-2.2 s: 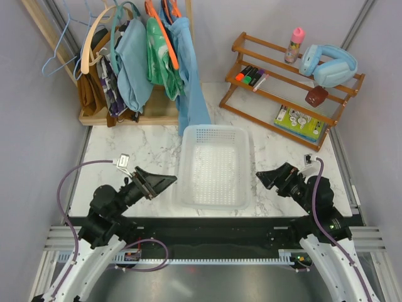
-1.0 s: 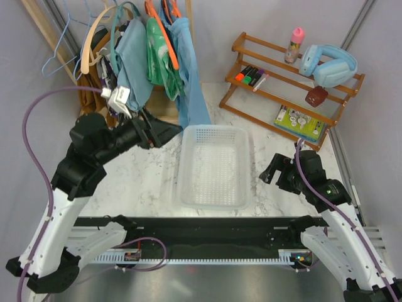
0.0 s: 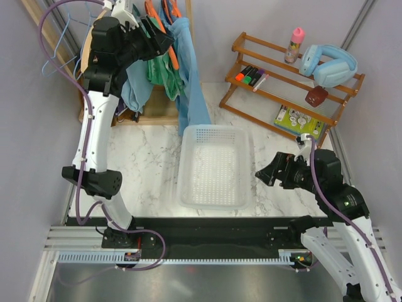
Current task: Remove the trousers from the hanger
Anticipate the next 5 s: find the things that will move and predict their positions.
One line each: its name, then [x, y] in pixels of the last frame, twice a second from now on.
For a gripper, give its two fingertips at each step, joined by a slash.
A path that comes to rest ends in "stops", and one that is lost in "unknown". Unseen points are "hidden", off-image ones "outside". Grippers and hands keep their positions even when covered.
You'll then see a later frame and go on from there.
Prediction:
green tie-dye trousers: [164, 60] [164, 60] [164, 59] [164, 59] [164, 61] [165, 63] [165, 62] [161, 58] [159, 81] [179, 134] [189, 150]
orange plastic hanger: [161, 31] [161, 31] [160, 32] [160, 32] [160, 33] [158, 31] [155, 27] [149, 29] [147, 61] [169, 113] [179, 130]
robot's left gripper: [161, 43]/[174, 39] [165, 37]/[174, 33] [168, 34]/[168, 34] [167, 36]/[167, 36] [165, 35]/[165, 35] [160, 32]/[160, 32] [157, 23]/[157, 23] [153, 23]/[153, 23] [144, 64]/[144, 64] [162, 141]/[162, 141] [174, 147]/[174, 147]
robot's right gripper: [257, 174]/[275, 175] [260, 174]/[278, 175] [263, 173]/[281, 173] [264, 173]/[281, 174] [264, 173]/[281, 174] [263, 173]/[280, 174] [262, 173]/[280, 174] [262, 172]/[279, 174] [260, 171]/[278, 172] [254, 173]/[268, 171] [245, 146]/[252, 150]

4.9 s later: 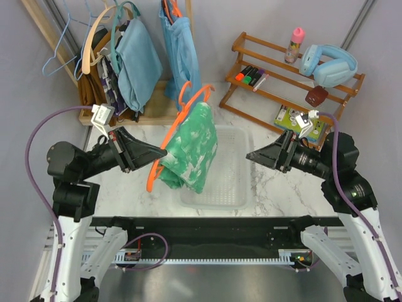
green tie-dye trousers: [190, 150] [200, 153] [215, 156] [223, 159] [227, 144] [255, 154] [269, 163] [273, 164] [270, 161] [281, 162] [273, 155]
orange plastic hanger: [176, 131] [195, 135] [215, 141] [220, 142] [227, 141] [263, 156] [286, 163] [293, 162] [287, 157] [296, 157] [292, 156]
white plastic basket: [214, 167] [214, 167] [214, 167] [214, 167] [214, 167] [216, 167] [220, 170] [223, 172] stops
robot's left gripper: [166, 149]/[166, 149] [201, 155]/[201, 155] [214, 158]/[214, 158] [212, 159]/[212, 159] [190, 151]/[191, 167] [208, 154]/[214, 169] [238, 182]/[245, 207] [250, 180]/[259, 206] [249, 179]/[257, 202] [253, 180]/[262, 203] [261, 180]/[268, 195]
robot's right gripper: [248, 155]/[257, 158] [224, 141]/[232, 146] [209, 141]/[215, 144] [200, 144]/[202, 145] [206, 151]/[206, 151] [243, 164]/[243, 164] [269, 171]/[269, 171] [271, 169]/[271, 169] [264, 166]/[264, 166] [275, 165]/[274, 166] [270, 165]/[270, 166]

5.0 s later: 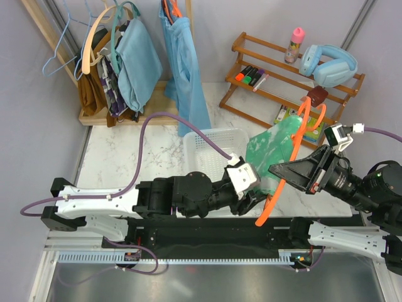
green tie-dye trousers: [273, 155] [280, 157] [278, 156] [281, 165] [274, 161] [275, 160] [281, 157] [277, 160] [270, 164] [267, 171] [237, 161]
orange plastic hanger: [292, 156] [293, 154] [293, 155] [295, 158] [293, 157] [290, 155] [290, 153] [294, 154] [300, 160] [301, 166] [298, 170]
robot's left gripper: [261, 180]/[268, 195] [261, 177]/[266, 184] [256, 162]/[270, 181] [256, 164]/[273, 188] [251, 165]/[269, 188] [253, 165]/[268, 182] [261, 162]/[271, 173] [265, 166]/[267, 168] [257, 162]/[258, 164] [257, 148]/[258, 149] [254, 120]/[256, 122]
robot's right gripper: [270, 165]/[270, 166] [270, 163]/[270, 163] [270, 161]/[270, 161] [274, 162]/[274, 163] [272, 158]/[272, 159] [268, 156]/[267, 157] [269, 155]/[268, 155] [274, 157]/[274, 158] [284, 170]/[283, 170] [286, 178]/[285, 178] [277, 183]/[276, 184]

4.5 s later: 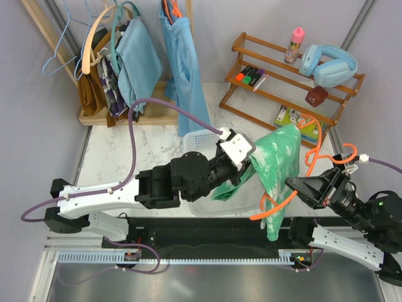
green tie-dye trousers: [269, 171] [238, 162] [208, 153] [184, 150] [199, 160] [214, 168] [220, 172] [223, 174] stops
orange plastic hanger: [301, 166] [298, 169] [295, 173] [293, 176] [293, 174] [293, 173] [293, 170] [290, 169] [287, 165] [270, 157] [266, 152]
robot's left gripper: [256, 150]/[258, 152] [255, 122]/[257, 124] [223, 103]/[225, 104] [183, 125]/[185, 127] [194, 133]/[195, 134] [212, 134]/[213, 136] [232, 156]/[234, 158] [227, 164]/[239, 174] [220, 174]/[227, 188] [228, 185]/[230, 201] [243, 197]/[246, 212]
robot's right gripper: [286, 178]/[286, 178] [277, 183]/[277, 183] [272, 186]/[272, 186] [272, 187]/[273, 187] [272, 185]/[272, 186] [272, 185]/[272, 185] [272, 184]/[272, 184] [268, 182]/[268, 183] [266, 181]/[267, 181] [247, 176]/[248, 176] [242, 175]/[242, 175]

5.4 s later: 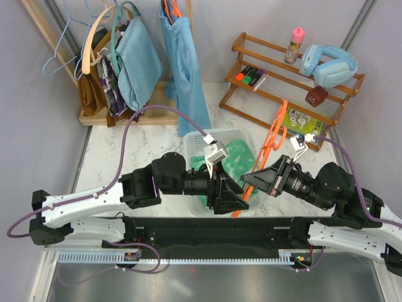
orange plastic hanger: [264, 155] [260, 153] [242, 147] [207, 138] [175, 130] [172, 106] [162, 75] [152, 43] [151, 31] [151, 27] [151, 24]
robot's left gripper: [244, 192]/[249, 206] [250, 196]/[252, 202] [238, 193]/[238, 193] [209, 179]/[209, 179] [185, 173]/[185, 173] [187, 142]/[187, 142] [173, 100]/[173, 100] [161, 61]/[161, 61] [160, 36]/[160, 36] [157, 33]/[157, 33] [158, 32]/[158, 32]
robot's right gripper: [242, 176]/[243, 176] [239, 175]/[239, 175] [240, 175]/[245, 176] [253, 176]/[260, 178] [257, 175]/[265, 178] [253, 176]/[262, 178] [259, 176]/[267, 178] stops

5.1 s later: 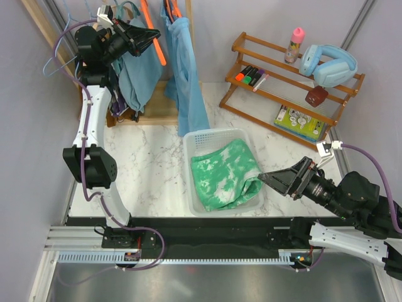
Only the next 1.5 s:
orange plastic hanger: [151, 24] [147, 27] [142, 30] [138, 33]
robot's left gripper: [158, 33]/[158, 33] [155, 35]/[155, 35] [152, 56]/[154, 39] [156, 126]/[165, 122]
robot's right gripper: [259, 175]/[267, 177] [258, 174]/[266, 176] [252, 172]/[261, 174] [247, 167]/[263, 172]

